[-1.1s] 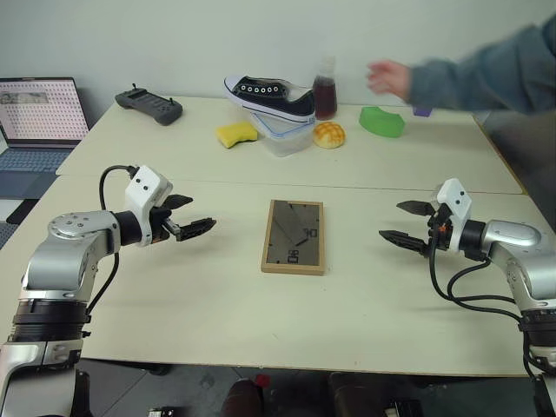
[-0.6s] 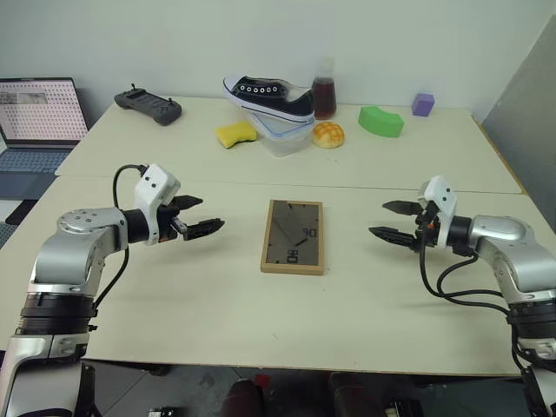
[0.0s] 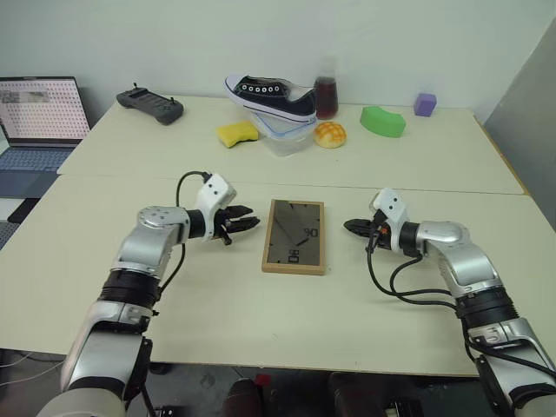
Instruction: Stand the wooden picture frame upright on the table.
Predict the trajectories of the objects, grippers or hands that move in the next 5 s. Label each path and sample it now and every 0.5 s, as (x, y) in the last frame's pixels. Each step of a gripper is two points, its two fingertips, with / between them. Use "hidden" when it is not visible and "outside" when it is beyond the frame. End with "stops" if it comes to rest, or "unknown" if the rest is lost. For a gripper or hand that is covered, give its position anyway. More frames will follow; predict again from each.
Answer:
wooden picture frame: (294, 236) (294, 240) (298, 258) (296, 259) (287, 256) (278, 253) (275, 238) (280, 204) (276, 202) (273, 212) (288, 227)
left gripper: (253, 210)/(260, 221) (267, 230)/(267, 231) (263, 257)/(263, 258) (252, 277)/(254, 275) (262, 278)/(264, 275) (272, 278)/(274, 275) (281, 267)/(284, 263) (287, 238)/(289, 234) (282, 236)/(285, 231) (278, 243)/(281, 238) (291, 258)/(295, 255)
right gripper: (345, 223)/(344, 226) (325, 234)/(325, 236) (330, 248)/(330, 250) (341, 250)/(341, 252) (342, 241)/(342, 243) (344, 232)/(344, 234) (338, 196)/(335, 202) (289, 158)/(278, 181) (288, 167)/(276, 205) (364, 158)/(344, 199) (314, 175)/(309, 211)

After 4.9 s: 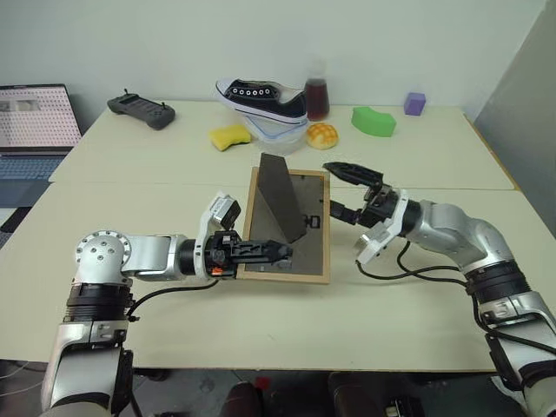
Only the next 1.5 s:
wooden picture frame: (286, 225) (295, 226) (305, 225) (293, 196)
left gripper: (289, 255)/(293, 252) (279, 250)/(285, 241) (263, 240)/(273, 224) (236, 211)/(266, 231)
right gripper: (323, 165)/(310, 202) (317, 183)/(315, 210) (322, 194)/(323, 208) (298, 221)/(293, 227)

